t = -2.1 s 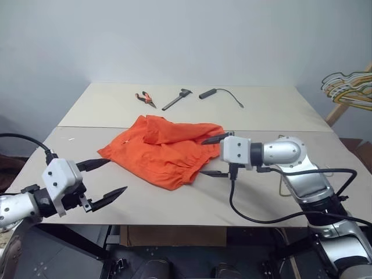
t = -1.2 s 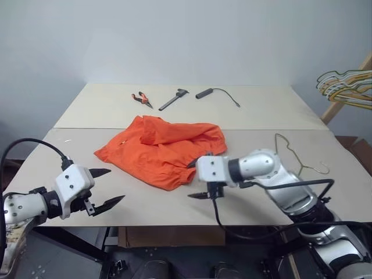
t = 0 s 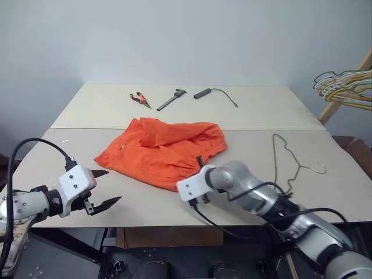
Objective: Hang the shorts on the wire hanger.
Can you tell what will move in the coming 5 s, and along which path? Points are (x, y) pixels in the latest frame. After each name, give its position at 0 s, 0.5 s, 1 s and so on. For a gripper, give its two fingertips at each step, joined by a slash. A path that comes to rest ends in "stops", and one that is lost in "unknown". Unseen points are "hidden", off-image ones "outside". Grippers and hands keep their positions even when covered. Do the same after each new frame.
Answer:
orange shorts: (163, 153) (169, 160) (170, 160) (170, 160) (158, 103) (147, 56) (149, 104) (152, 152) (153, 181) (152, 182) (150, 183)
green wire hanger: (291, 164) (287, 162) (285, 162) (284, 162) (282, 160) (280, 159) (276, 159) (271, 159) (269, 159) (269, 159) (265, 158)
left gripper: (109, 172)/(122, 196) (102, 172)/(105, 198) (115, 162)/(116, 186) (116, 180)/(116, 183) (81, 92)/(83, 94) (50, 19)/(53, 21) (66, 101)/(68, 103) (83, 182)/(84, 186) (91, 220)/(92, 237) (94, 181)/(99, 214) (131, 147)/(138, 183)
right gripper: (184, 181)/(184, 184) (206, 178)/(207, 180) (205, 179)/(205, 181) (203, 179)/(204, 181) (204, 93)/(205, 95) (204, 21)/(206, 24) (203, 89)/(205, 92) (202, 157)/(204, 161) (204, 191)/(207, 204) (222, 156)/(224, 178) (237, 158)/(249, 163)

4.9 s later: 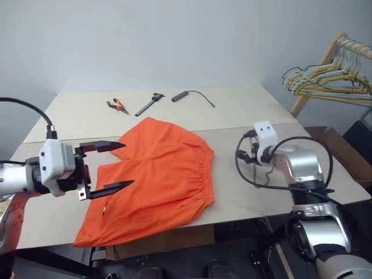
green wire hanger: (269, 159) (262, 157) (259, 157) (228, 129) (197, 101) (178, 95) (167, 95) (152, 89) (131, 91) (141, 93) (141, 93)
left gripper: (126, 145)/(135, 181) (135, 150)/(141, 186) (139, 155)/(145, 189) (146, 136)/(156, 156) (152, 118)/(167, 122) (155, 101)/(166, 100) (148, 91)/(151, 91) (131, 83)/(134, 83) (98, 87)/(101, 89) (108, 88)/(110, 90) (108, 88)/(111, 90)
right gripper: (236, 152)/(250, 160) (239, 160)/(248, 164) (243, 163)/(246, 165) (222, 148)/(224, 150) (202, 133)/(202, 135) (190, 131)/(189, 134) (189, 132)/(184, 140) (195, 126)/(178, 151) (197, 151)/(197, 167) (178, 155)/(178, 171) (178, 161)/(177, 163)

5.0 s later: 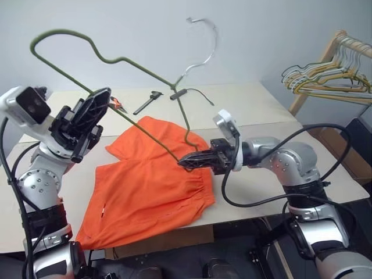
orange shorts: (152, 183) (152, 183) (151, 183) (151, 183) (151, 183) (151, 183) (151, 183) (153, 181) (157, 178) (160, 173) (155, 174)
green wire hanger: (141, 93) (163, 75) (229, 152) (247, 179) (247, 183) (234, 181) (222, 164) (217, 160) (218, 147) (207, 127) (186, 125)
left gripper: (108, 88)/(111, 90) (139, 120)/(142, 137) (144, 156)/(149, 183) (150, 164)/(153, 192) (150, 166)/(153, 194) (151, 167)/(154, 195) (151, 171)/(155, 199) (152, 171)/(156, 199) (153, 169)/(157, 196) (149, 128)/(157, 156) (143, 86)/(154, 111)
right gripper: (178, 161)/(177, 163) (181, 146)/(181, 148) (240, 193)/(240, 195) (259, 214)/(259, 217) (258, 217)/(258, 219) (247, 217)/(247, 219) (238, 198)/(238, 201) (233, 192)/(233, 194) (230, 181)/(230, 183) (226, 163)/(226, 165) (217, 157)/(217, 158)

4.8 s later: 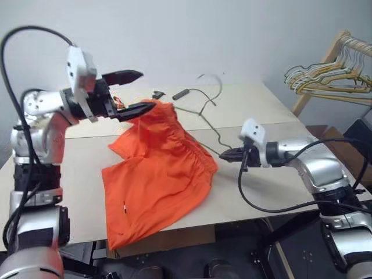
orange shorts: (156, 173) (153, 176) (151, 180) (149, 182) (147, 183) (145, 184) (144, 184) (152, 184) (161, 185) (164, 185) (167, 184)
green wire hanger: (189, 120) (180, 131) (171, 143) (166, 145) (164, 141) (163, 138) (160, 138) (156, 139) (156, 145) (162, 148) (166, 147)
left gripper: (144, 74)/(156, 103) (141, 104)/(150, 123) (139, 133)/(144, 142) (138, 144)/(141, 149) (136, 142)/(140, 146) (135, 140)/(138, 144) (132, 141)/(135, 145) (127, 143)/(130, 147) (125, 148)/(129, 152) (128, 146)/(132, 150) (132, 141)/(135, 146)
right gripper: (219, 155)/(219, 157) (213, 159)/(213, 161) (207, 162)/(207, 164) (211, 163)/(208, 168) (227, 160)/(219, 172) (222, 166)/(213, 179) (205, 172)/(203, 177) (207, 166)/(207, 169) (216, 161)/(216, 164) (214, 153)/(214, 156) (207, 147)/(207, 155)

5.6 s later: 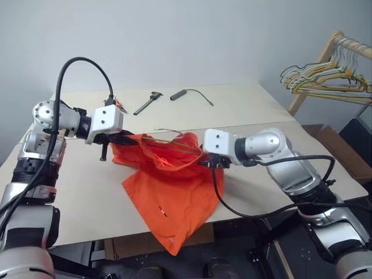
orange shorts: (170, 183) (175, 179) (180, 174) (187, 169) (234, 160) (279, 153) (303, 149) (327, 145) (331, 148) stops
green wire hanger: (168, 146) (179, 138) (192, 129) (211, 119) (282, 127) (331, 127) hidden hidden hidden hidden hidden
left gripper: (135, 138)/(139, 144) (132, 121)/(139, 133) (128, 99)/(139, 119) (132, 84)/(145, 111) (140, 83)/(153, 107) (147, 87)/(159, 109) (151, 89)/(162, 113) (154, 92)/(166, 116) (155, 94)/(166, 119) (156, 96)/(166, 122) (155, 96)/(165, 123)
right gripper: (199, 147)/(197, 163) (205, 146)/(203, 158) (213, 145)/(212, 152) (226, 144)/(226, 146) (271, 134)/(271, 137) (303, 126)/(303, 129) outside outside outside outside outside

